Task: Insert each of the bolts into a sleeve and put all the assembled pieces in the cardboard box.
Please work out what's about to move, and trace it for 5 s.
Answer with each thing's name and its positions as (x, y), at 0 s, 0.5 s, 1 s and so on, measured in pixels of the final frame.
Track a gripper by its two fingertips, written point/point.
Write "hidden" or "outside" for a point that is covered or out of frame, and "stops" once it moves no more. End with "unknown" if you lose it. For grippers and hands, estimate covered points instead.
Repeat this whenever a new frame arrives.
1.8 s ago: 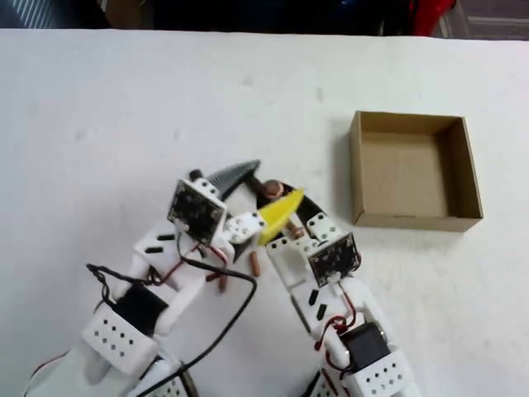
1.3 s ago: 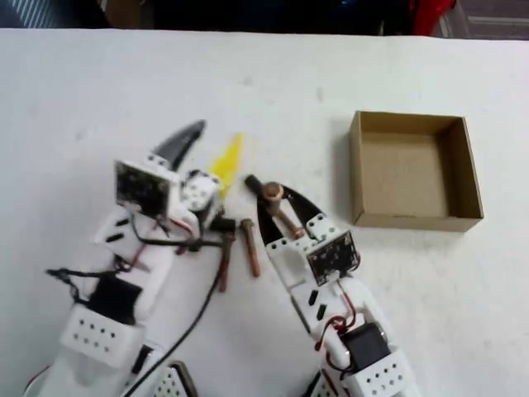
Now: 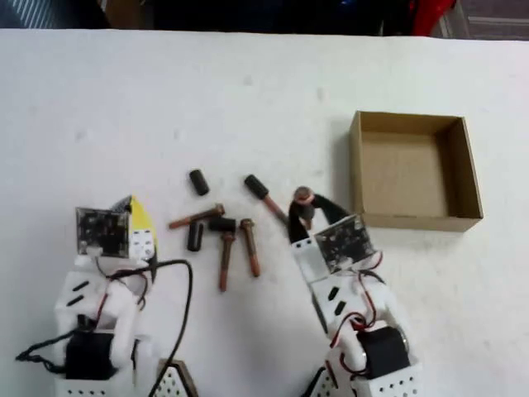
copper-coloured bolt: (306, 208) (350, 187) (379, 162) hidden (385, 169) hidden hidden hidden (377, 174) hidden hidden
black sleeve: (305, 205) (349, 184) (379, 160) hidden hidden hidden hidden hidden (377, 166) hidden hidden
left gripper: (130, 196)/(134, 196) (135, 207)/(140, 207) (137, 213)/(142, 213) (138, 213)/(143, 213) (139, 213)/(144, 213) (141, 211)/(146, 211) (143, 209)/(148, 209) (143, 209)/(148, 209) (138, 211)/(143, 211) (124, 217)/(129, 217) (108, 221)/(113, 221)
right gripper: (293, 203)/(313, 194) (338, 180)/(361, 175) (371, 154)/(391, 152) (377, 151)/(396, 151) (374, 162)/(392, 162) (370, 165)/(388, 165) (369, 165)/(392, 165) (376, 152)/(403, 152) (364, 139)/(392, 137) (309, 153)/(336, 144) (267, 175)/(291, 159)

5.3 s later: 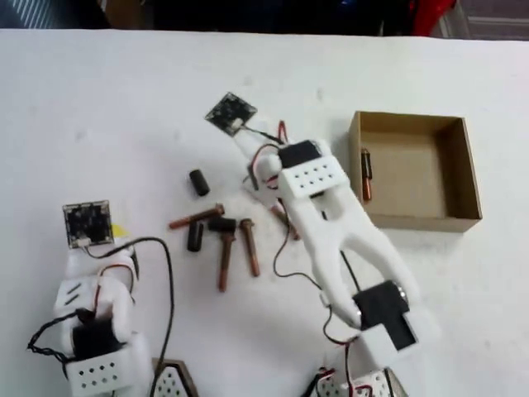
left gripper: (101, 222)/(106, 222) (94, 225)/(99, 224) (94, 225)/(99, 224) (94, 225)/(99, 224) (94, 225)/(99, 224) (95, 226)/(100, 225) (98, 227)/(103, 226) (100, 228)/(105, 227) (107, 229)/(112, 229) (125, 230)/(130, 229) (141, 228)/(146, 229)
right gripper: (250, 181)/(274, 165) (243, 183)/(268, 168) (246, 189)/(268, 176) (249, 190)/(265, 179) (248, 190)/(263, 180) (247, 181)/(262, 171) (248, 163)/(264, 153) (249, 146)/(265, 134) (266, 150)/(283, 137) (303, 191)/(321, 178) (322, 227)/(340, 216)

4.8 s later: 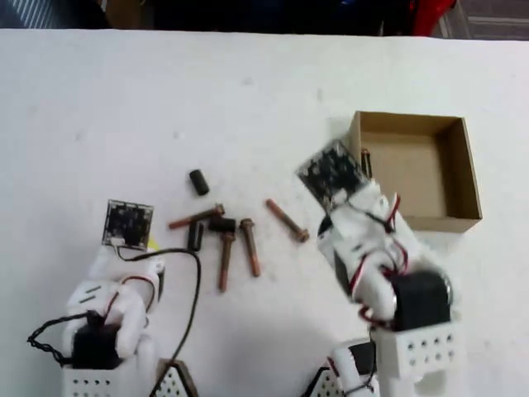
copper-coloured bolt: (226, 261) (226, 261) (226, 261) (226, 261) (226, 261) (226, 261) (226, 261) (226, 261) (225, 261) (221, 259) (215, 254)
left gripper: (138, 229)/(143, 230) (145, 226)/(151, 227) (141, 203)/(147, 203) (176, 217)/(189, 223) (203, 231)/(223, 239) (215, 242)/(237, 247) (217, 245)/(239, 249) (217, 248)/(238, 252) (218, 249)/(234, 252) (218, 247)/(229, 250) (213, 241)/(224, 245)
right gripper: (324, 218)/(342, 206) (319, 241)/(337, 230) (314, 250)/(332, 238) (328, 241)/(347, 233) (336, 236)/(355, 229) (335, 236)/(355, 229) (335, 237)/(355, 230) stops

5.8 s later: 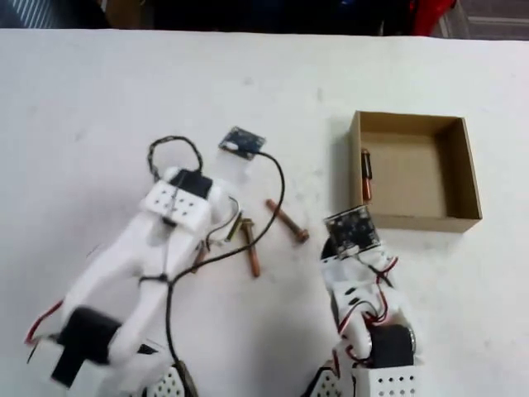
copper-coloured bolt: (204, 246) hidden hidden hidden (179, 144) (212, 131) (217, 136) (232, 145) (253, 148) (263, 150) (261, 150)
black sleeve: hidden (279, 231) (271, 213) (275, 199) (286, 192) (278, 194) (264, 198) (263, 200) (263, 200) hidden hidden
left gripper: (204, 232)/(215, 236) (182, 201)/(194, 205) (154, 183)/(166, 185) (158, 157)/(172, 160) (177, 132)/(192, 135) (209, 120)/(226, 126) (213, 127)/(231, 132) (227, 138)/(247, 142) (248, 141)/(267, 147) (256, 143)/(276, 149) (255, 142)/(274, 148)
right gripper: (326, 239)/(346, 231) (277, 233)/(295, 220) (258, 212)/(277, 201) (262, 197)/(282, 187) (274, 189)/(294, 181) (265, 192)/(286, 184) (251, 197)/(272, 186) stops

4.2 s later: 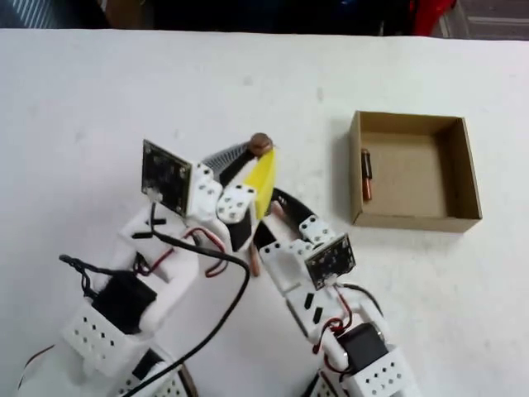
copper-coloured bolt: (260, 149) (264, 151) (258, 149) (257, 152) (258, 172) (262, 176) (260, 185) (260, 185) (261, 196) (263, 197) (265, 198)
left gripper: (254, 141)/(274, 148) (258, 144)/(278, 150) (252, 141)/(272, 148) (251, 145)/(270, 151) (252, 166)/(271, 171) (255, 170)/(274, 175) (252, 172)/(301, 189) (252, 172)/(301, 189) (239, 160)/(283, 175) (206, 151)/(231, 159) (174, 142)/(178, 143)

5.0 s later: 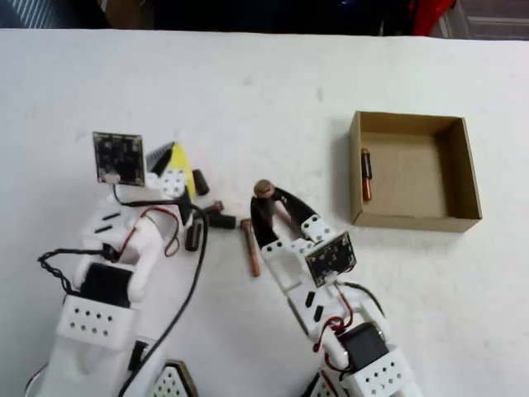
copper-coloured bolt: (265, 198) (287, 193) (308, 197) (340, 180) (370, 162) (388, 151) hidden (377, 177) (377, 177) hidden (377, 178)
black sleeve: (265, 200) (287, 193) (308, 193) (340, 177) (370, 161) (387, 150) hidden hidden hidden hidden (378, 170)
left gripper: (174, 142)/(178, 143) (170, 158)/(174, 159) (160, 175)/(164, 177) (139, 185)/(144, 186) (129, 194)/(133, 195) (131, 199)/(135, 200) (132, 201)/(136, 202) (132, 201)/(136, 202) (133, 200)/(137, 201) (131, 199)/(136, 200) (106, 203)/(110, 202)
right gripper: (253, 198)/(274, 188) (274, 189)/(296, 180) (294, 189)/(317, 181) (326, 173)/(351, 167) (357, 158)/(382, 154) (378, 151)/(398, 149) (377, 159)/(396, 158) (371, 167)/(391, 166) (368, 159)/(393, 156) (336, 147)/(362, 140) (262, 164)/(285, 149)

